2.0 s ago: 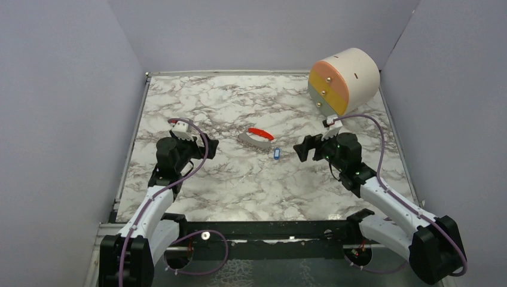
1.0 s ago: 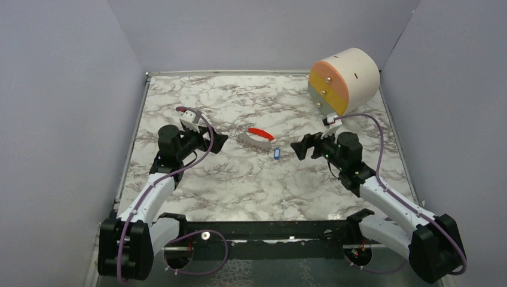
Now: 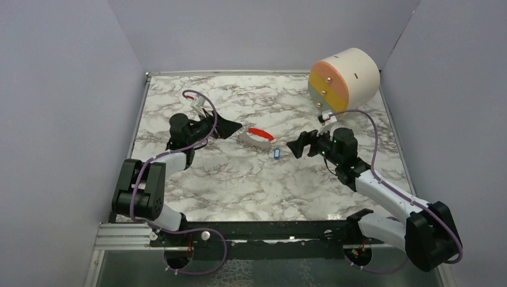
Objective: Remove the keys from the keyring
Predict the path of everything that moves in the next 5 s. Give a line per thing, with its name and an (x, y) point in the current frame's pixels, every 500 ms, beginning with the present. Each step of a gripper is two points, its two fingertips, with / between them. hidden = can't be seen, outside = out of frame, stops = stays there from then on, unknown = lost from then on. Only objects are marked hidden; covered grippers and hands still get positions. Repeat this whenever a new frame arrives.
robot's left gripper: (231, 121)/(241, 124) (224, 120)/(237, 126) (209, 126)/(226, 129) (206, 129)/(223, 130) (202, 126)/(218, 127) stops
robot's right gripper: (288, 142)/(306, 136) (276, 151)/(288, 145) (277, 155)/(289, 149) (278, 153)/(287, 150) (276, 152)/(283, 149) (274, 150)/(279, 148) (275, 149)/(276, 149) (274, 145)/(281, 143) (274, 150)/(280, 147) (272, 148)/(279, 145) (271, 144)/(276, 142)

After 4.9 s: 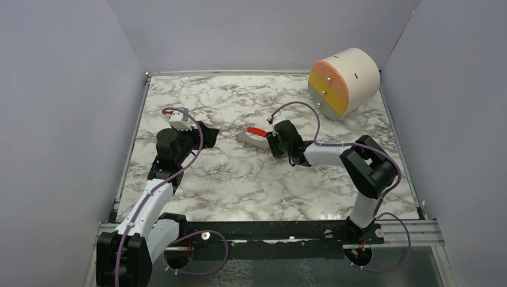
metal keyring with red handle: (254, 138) (255, 133) (260, 135) (262, 144) (269, 149) (264, 160) (251, 160) (255, 165) (259, 153) (260, 151) (266, 162)
key with blue tag: hidden hidden hidden (269, 136) (266, 147) (263, 152) stops
robot's left gripper: (203, 129)/(218, 129) (203, 129)/(218, 129) (206, 129)/(220, 130) (215, 113)/(226, 118) (246, 129)/(249, 135) (254, 137)/(256, 144) (261, 144)/(261, 147) (263, 148)/(263, 149) (263, 147)/(263, 147) (262, 144)/(263, 147) (263, 143)/(265, 151)
robot's right gripper: (271, 147)/(279, 143) (272, 143)/(273, 142) (271, 128)/(272, 128) (273, 123)/(274, 122) (266, 140)/(266, 139) (263, 144)/(264, 143) stops

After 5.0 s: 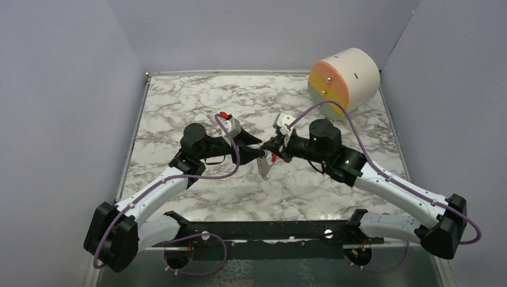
metal keyring with red handle: (266, 163) (263, 161) (264, 151) (260, 155) (261, 161) (258, 158) (255, 155) (253, 150) (253, 148) (255, 153) (254, 153)
key with blue tag: (265, 153) (263, 153) (264, 153) (262, 154) (261, 154) (260, 153) (259, 150) stops
robot's left gripper: (263, 142)/(265, 152) (260, 137)/(264, 152) (259, 137)/(263, 151) (260, 137)/(263, 148) (263, 147)/(263, 147) (260, 147)/(260, 147) (257, 139)/(257, 139) stops
robot's right gripper: (263, 146)/(263, 145) (262, 146)/(263, 145) (262, 147)/(262, 146) (261, 149)/(261, 148) (261, 148)/(262, 147) (261, 148)/(261, 147) (262, 145)/(263, 143) (263, 147)/(267, 140) (261, 148)/(268, 139) (258, 152)/(264, 141) (253, 152)/(259, 142)

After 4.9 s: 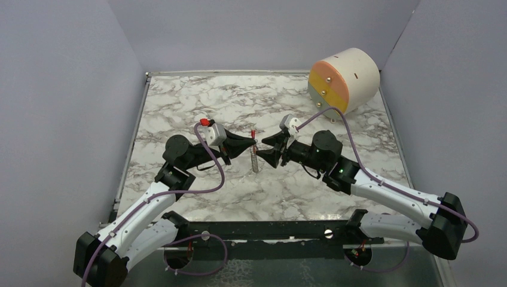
robot's right gripper: (255, 152)/(261, 141) (253, 152)/(258, 142) (254, 145)/(255, 144) (260, 142)/(261, 141) (262, 142)/(263, 141) (264, 142)/(265, 141) (264, 142)/(264, 141) (264, 144)/(265, 143) (261, 142)/(262, 141) stops

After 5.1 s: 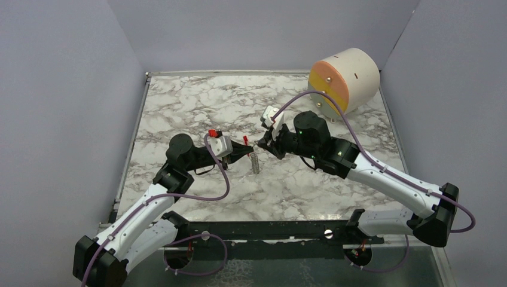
metal keyring with red handle: (252, 155) (255, 154) (257, 152) (257, 149) (259, 143) stops
key with blue tag: (259, 143) (260, 143) (261, 140) (261, 135) (265, 130) stops
robot's left gripper: (254, 150)/(254, 150) (255, 148)/(255, 148) (256, 143)/(256, 143) (255, 139)/(256, 139) (247, 138)/(253, 148) (236, 126)/(246, 136) (238, 117)/(251, 130) (248, 122)/(256, 138) (251, 123)/(258, 135) (254, 128)/(258, 136) (255, 130)/(257, 137)
robot's right gripper: (259, 141)/(259, 140) (261, 141)/(261, 140) (262, 139)/(262, 138) (262, 138)/(263, 137) (264, 129)/(265, 128) stops

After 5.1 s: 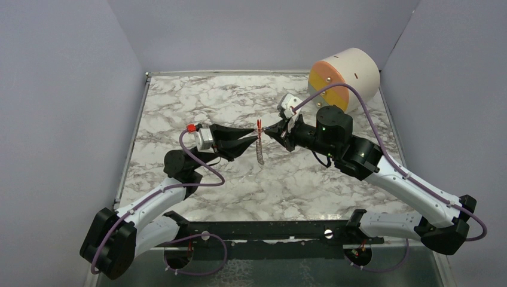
metal keyring with red handle: (260, 143) (259, 147) (267, 147) (263, 149) (258, 153) (264, 150) (267, 164) (261, 165) stops
key with blue tag: (265, 130) (265, 133) (265, 134) (265, 135) (263, 138) (262, 136) (264, 148) stops
robot's left gripper: (255, 130)/(257, 136) (256, 129)/(259, 135) (254, 127)/(258, 139) (254, 128)/(259, 139) (246, 133)/(252, 149) (241, 132)/(249, 147) (248, 128)/(254, 145) (255, 146)/(256, 154) (257, 139)/(259, 152) (258, 138)/(260, 151) (262, 149)/(262, 158)
robot's right gripper: (265, 131)/(265, 130) (263, 134)/(264, 133) (263, 134)/(263, 133) (262, 135)/(262, 134) (261, 140)/(261, 139) (263, 141)/(263, 139) (263, 151)/(264, 149) stops

